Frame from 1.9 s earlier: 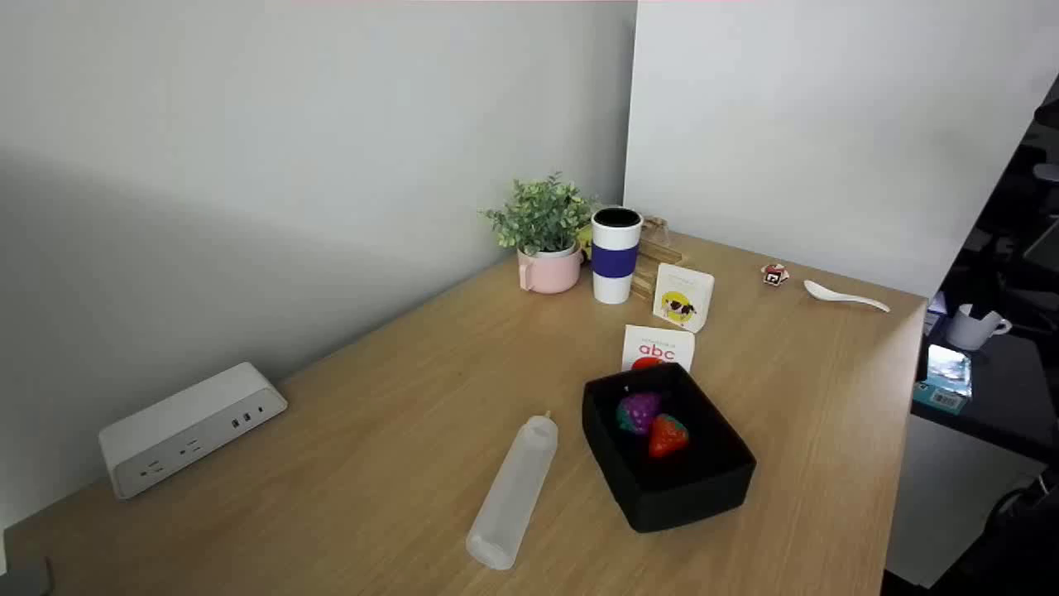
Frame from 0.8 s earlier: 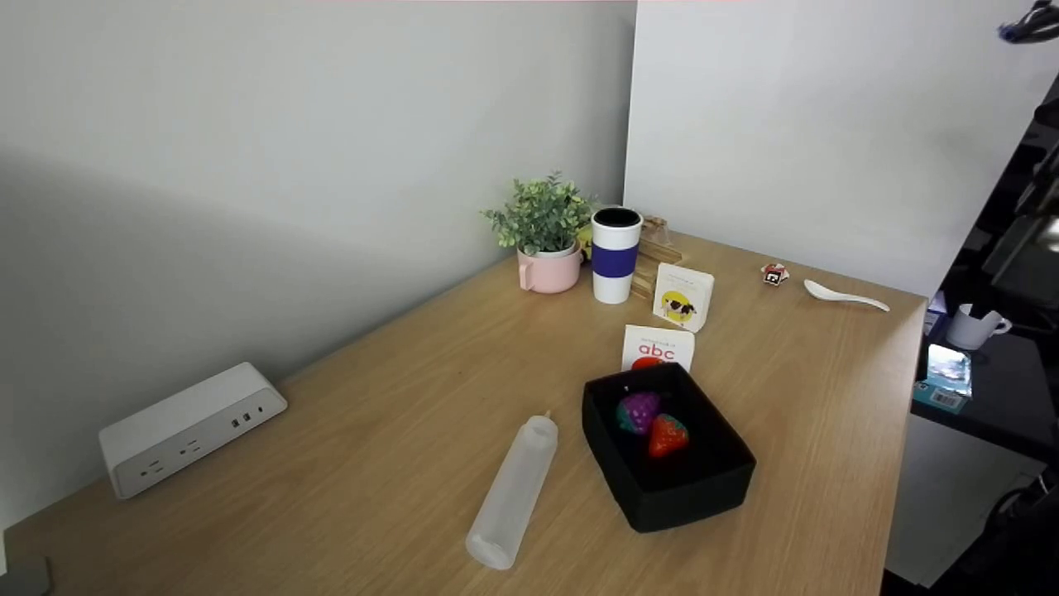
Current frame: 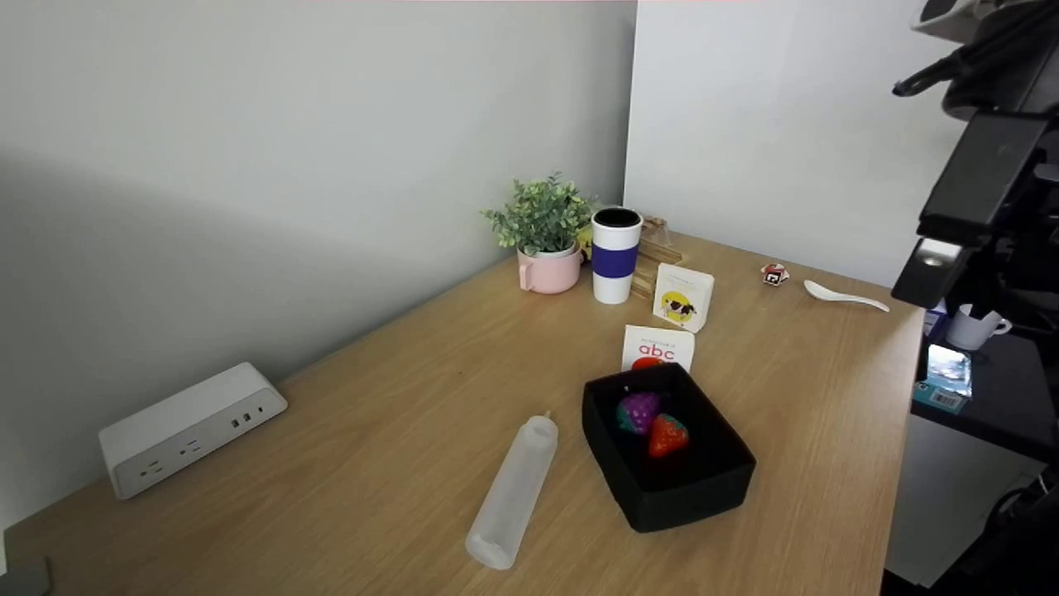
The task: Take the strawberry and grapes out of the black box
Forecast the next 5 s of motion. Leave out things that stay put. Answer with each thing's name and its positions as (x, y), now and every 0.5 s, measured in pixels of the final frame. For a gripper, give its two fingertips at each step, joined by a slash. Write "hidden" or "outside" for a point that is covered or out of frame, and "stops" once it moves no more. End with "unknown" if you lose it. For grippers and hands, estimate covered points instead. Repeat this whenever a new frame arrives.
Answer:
gripper: (923, 287)/(912, 297) (812, 299)/(800, 308) (744, 309)/(724, 320) (744, 320)/(720, 333) (743, 322)/(720, 336) (745, 321)/(706, 337) (724, 339)/(675, 363) (692, 360)/(641, 387) (679, 369)/(629, 396) (679, 396)/(629, 426) (680, 411)/(628, 444)

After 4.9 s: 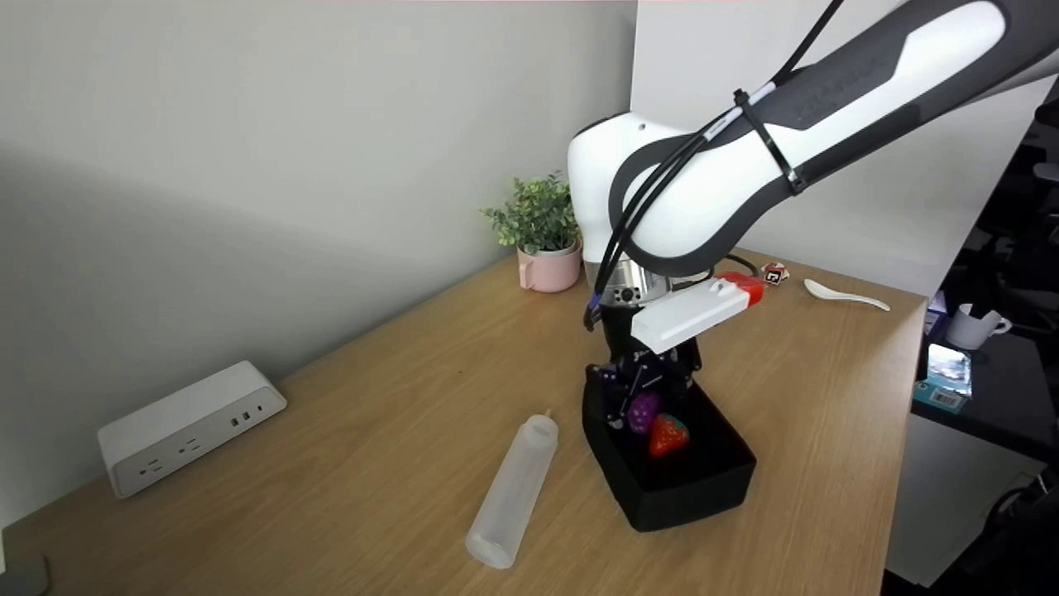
red toy strawberry: (667, 435) (667, 435) (667, 435) (658, 443) (654, 439) (652, 434) (646, 422) (640, 409) (635, 412) (649, 445) (673, 482)
gripper: (679, 410)/(628, 442) (687, 422)/(634, 455) (683, 426)/(636, 455) (668, 433)/(644, 447) (670, 432)/(646, 446) (665, 427)/(641, 442) (656, 408)/(632, 426) (649, 392)/(625, 411) (642, 391)/(618, 413) (652, 421)/(632, 447) (672, 457)/(659, 488)

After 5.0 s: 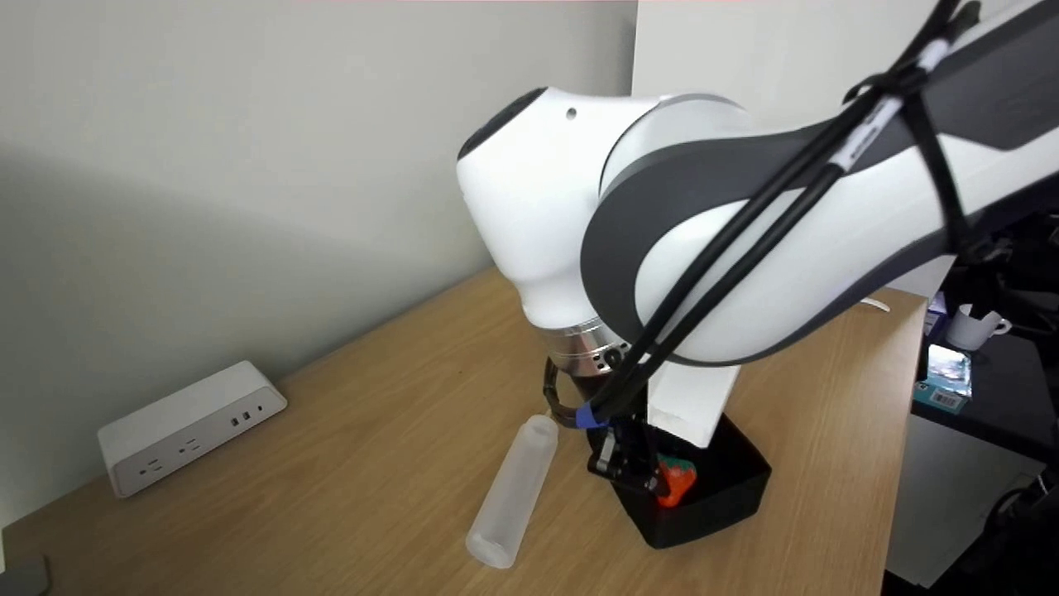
red toy strawberry: (673, 482) (665, 482) (659, 484) (654, 489) (614, 486) (594, 455) (608, 456) (642, 482) (663, 504) (657, 512) (649, 509)
gripper: (672, 457)/(659, 488) (663, 454)/(650, 488) (657, 452)/(644, 487) (652, 458)/(639, 494) (617, 461)/(602, 494) (594, 433)/(576, 453) (606, 429)/(588, 441) (645, 465)/(630, 481) (665, 487)/(652, 507) (657, 488)/(645, 512) (640, 488)/(629, 515)

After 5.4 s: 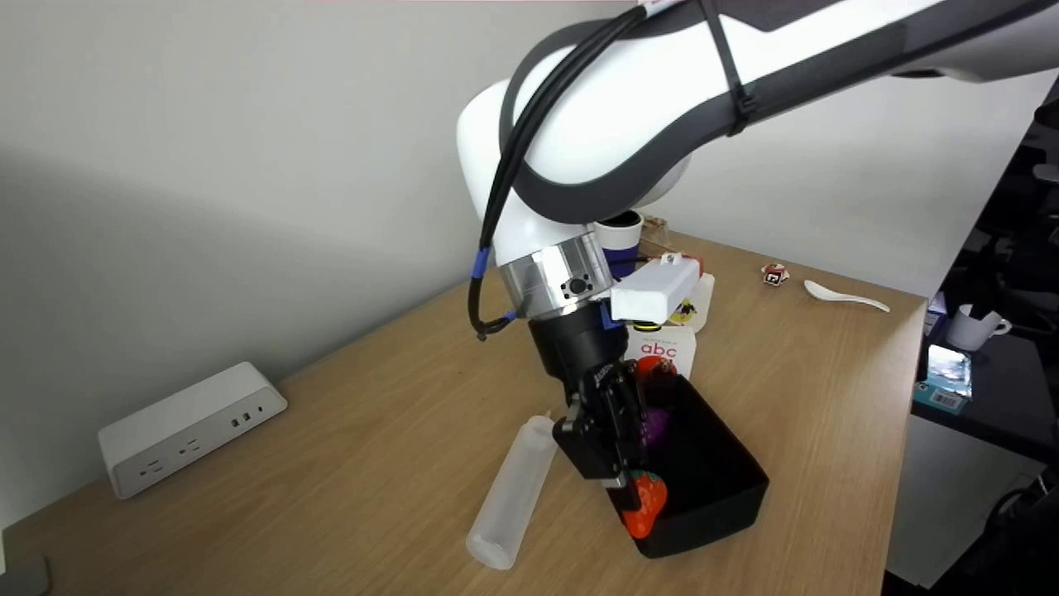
red toy strawberry: (642, 505) (646, 517) (650, 528) (635, 521) (619, 512) (606, 504) (587, 490) (546, 576) (551, 587) (550, 559) (550, 554)
gripper: (641, 480)/(630, 505) (641, 488)/(629, 514) (647, 505)/(636, 533) (643, 506)/(632, 534) (617, 486)/(603, 514) (609, 481)/(594, 507) (618, 478)/(590, 530) (613, 454)/(574, 511) (605, 406)/(562, 456) (624, 375)/(574, 417) (644, 376)/(586, 420)

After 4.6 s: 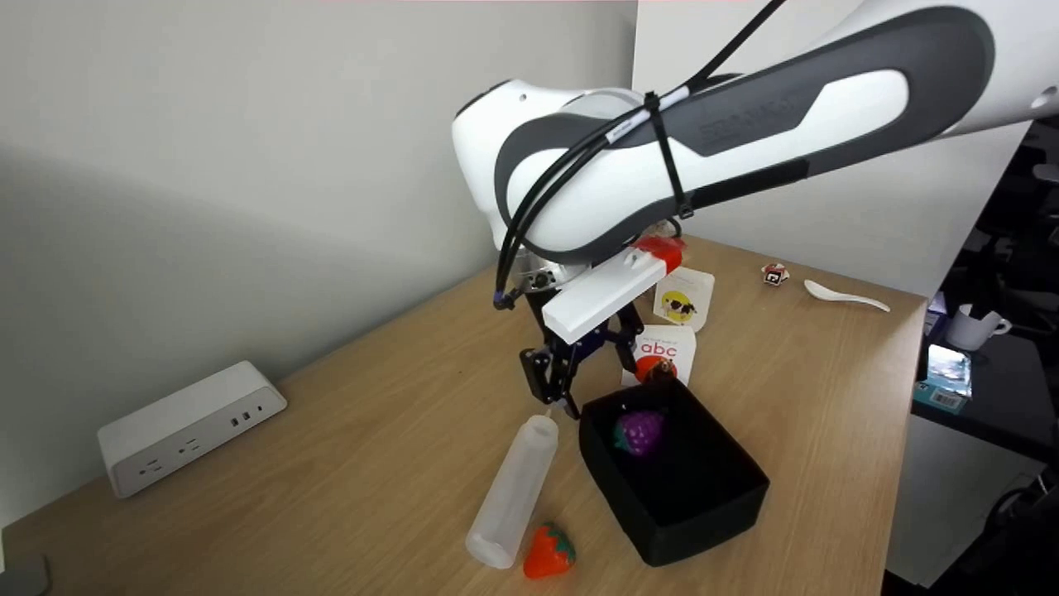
red toy strawberry: (549, 553) (551, 555) (552, 557) (553, 559) (554, 561) (554, 563) (555, 566) stops
gripper: (628, 373)/(577, 416) (654, 380)/(594, 424) (722, 392)/(678, 451) (751, 378)/(734, 445) (755, 378)/(729, 443) (744, 366)/(718, 433) (707, 374)/(702, 446) (660, 379)/(672, 442) (645, 422)/(673, 470) (645, 429)/(675, 473) (635, 424)/(659, 475)

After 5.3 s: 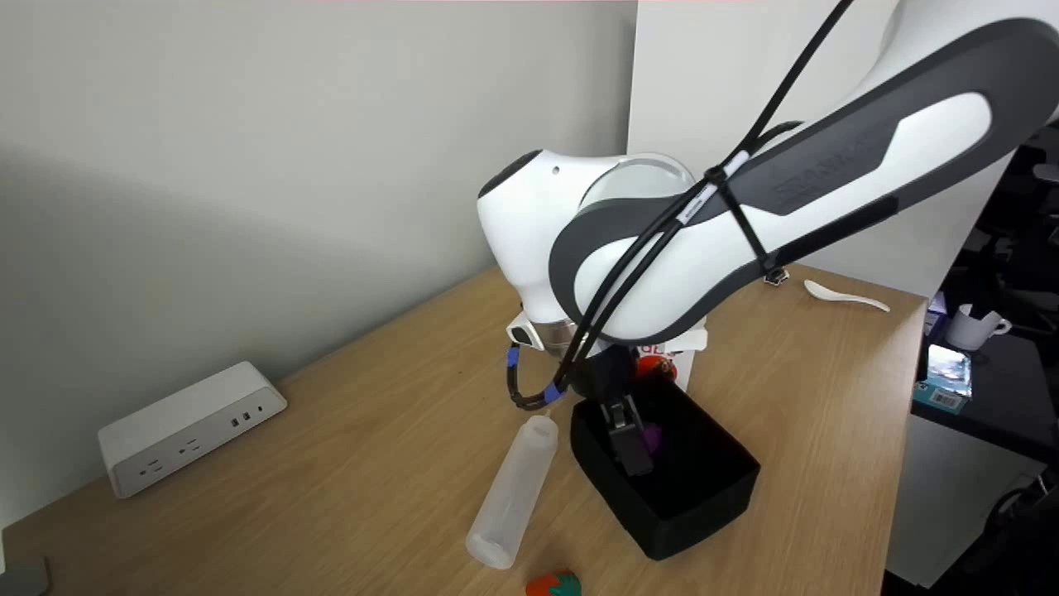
purple toy grapes: (637, 440) (638, 440) (639, 440) (632, 424) (626, 408) (608, 415) (585, 455) (585, 479) (586, 500) (586, 523) (571, 536)
gripper: (630, 424)/(649, 479) (631, 427)/(641, 462) (631, 427)/(639, 460) (623, 419)/(624, 456) (618, 387)/(613, 428) (600, 392)/(594, 434) (578, 436)/(573, 472) (580, 455)/(582, 486) (584, 483)/(588, 511) (588, 501)/(591, 529) (587, 484)/(590, 529)

